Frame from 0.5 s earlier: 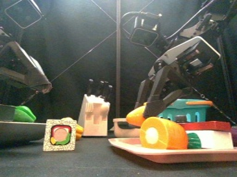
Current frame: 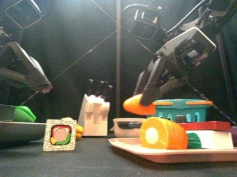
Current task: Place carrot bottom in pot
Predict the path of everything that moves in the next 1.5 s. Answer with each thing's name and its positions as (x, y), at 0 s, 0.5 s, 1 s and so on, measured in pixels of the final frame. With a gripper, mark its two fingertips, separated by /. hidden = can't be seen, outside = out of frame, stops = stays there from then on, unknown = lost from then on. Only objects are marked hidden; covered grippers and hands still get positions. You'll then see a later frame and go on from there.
orange carrot tip piece: (140, 105) (127, 101) hidden hidden
left gripper: (47, 92)/(51, 88) (50, 89)/(54, 85) (53, 87)/(56, 83) (55, 87)/(59, 83)
right gripper: (144, 105)/(136, 100) (128, 100)/(124, 97) (122, 105)/(119, 103) (122, 116)/(118, 114)

